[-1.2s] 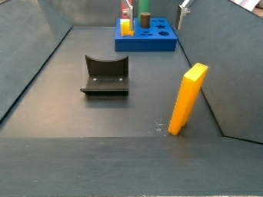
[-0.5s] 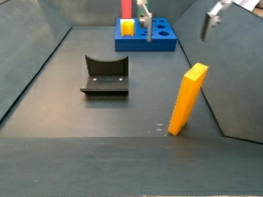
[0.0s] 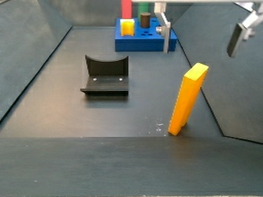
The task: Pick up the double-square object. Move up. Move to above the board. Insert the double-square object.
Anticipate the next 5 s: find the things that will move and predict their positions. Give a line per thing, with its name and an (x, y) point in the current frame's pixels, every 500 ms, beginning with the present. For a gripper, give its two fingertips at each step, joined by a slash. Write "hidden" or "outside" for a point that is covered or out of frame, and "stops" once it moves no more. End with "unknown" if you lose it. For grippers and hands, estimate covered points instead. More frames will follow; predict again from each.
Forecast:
orange double-square block: (187, 99) (187, 99) (185, 98) (180, 94) (180, 86) (182, 77) (181, 61) (175, 39) (172, 17) (167, 6) (159, 2)
gripper: (170, 52)/(225, 55) (162, 68)/(210, 79) (162, 80)/(203, 96) (173, 82)/(192, 89) (171, 76)/(189, 83) (172, 70)/(190, 76) (175, 48)/(195, 55) (167, 20)/(190, 26) outside outside outside

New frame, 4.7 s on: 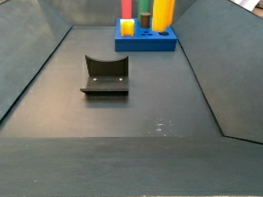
orange double-square block: (164, 3) (156, 1) (151, 0) hidden hidden (136, 1) (136, 2) (133, 4) (131, 6) (129, 7) (130, 10)

